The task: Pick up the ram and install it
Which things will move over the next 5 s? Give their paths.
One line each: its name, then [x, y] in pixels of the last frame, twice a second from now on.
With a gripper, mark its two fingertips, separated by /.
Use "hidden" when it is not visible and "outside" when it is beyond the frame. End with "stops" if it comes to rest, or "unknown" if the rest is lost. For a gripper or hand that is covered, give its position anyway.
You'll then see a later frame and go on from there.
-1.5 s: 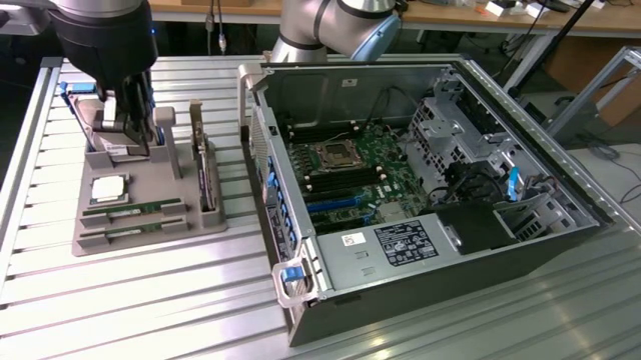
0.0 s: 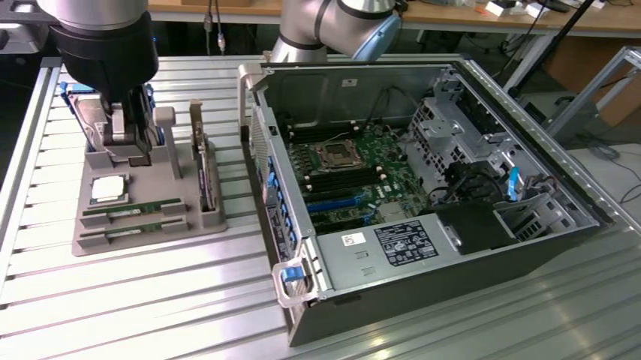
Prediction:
gripper: [142, 152]/[141, 164] [142, 156]/[141, 169] [142, 157]/[141, 170] [143, 159]/[142, 172] [143, 161]/[143, 174] [144, 163]/[144, 176] [145, 166]/[144, 178] [145, 168]/[145, 180] [146, 170]/[146, 182] stops

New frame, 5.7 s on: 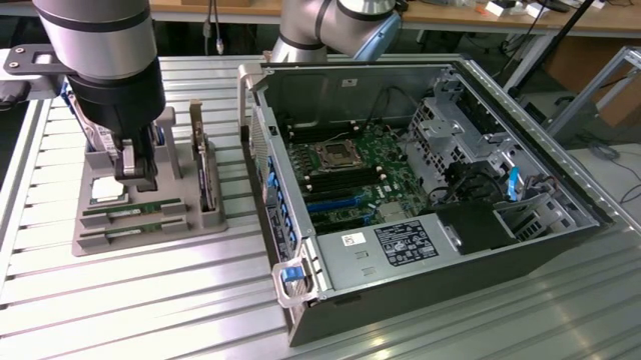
gripper: [148, 175]/[148, 187] [148, 177]/[148, 189] [148, 178]/[148, 190] [146, 180]/[146, 192] [146, 182]/[146, 194] [146, 183]/[146, 195] [146, 184]/[146, 196] [146, 186]/[146, 198] stops

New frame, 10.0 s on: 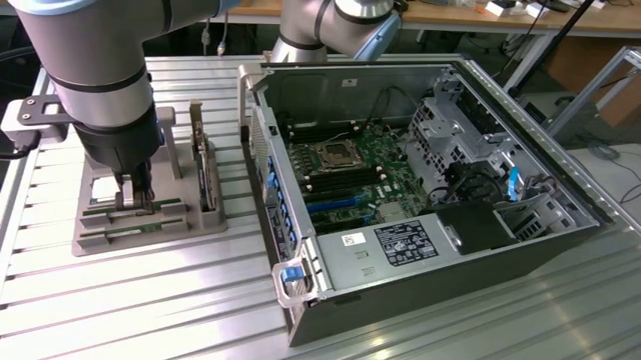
gripper: [145, 199]/[145, 211] [145, 200]/[145, 212] [144, 201]/[144, 213] [144, 203]/[144, 215] [145, 205]/[145, 217] [145, 207]/[145, 219] [145, 207]/[146, 219] [146, 209]/[146, 221] stops

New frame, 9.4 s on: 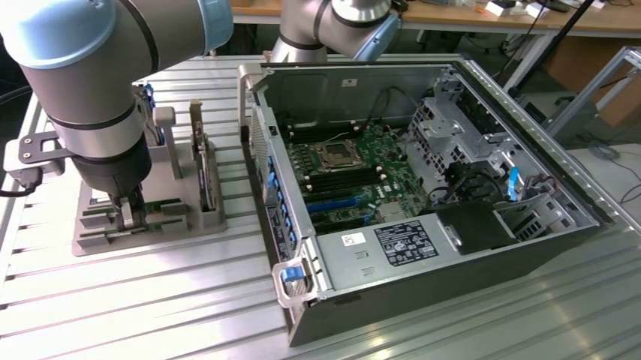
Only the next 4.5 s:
green RAM stick: [132, 229] [132, 228] [132, 228] [132, 227] [132, 226] [131, 224] [130, 222] [129, 220] [128, 217] [127, 215]
gripper: [137, 217]/[139, 228] [136, 218]/[137, 230] [136, 223]/[137, 225] [136, 223]/[137, 225] [136, 222]/[136, 224] [134, 219]/[135, 221] [134, 218]/[134, 220] [133, 217]/[134, 218] [132, 214]/[132, 216] [131, 211]/[131, 213]

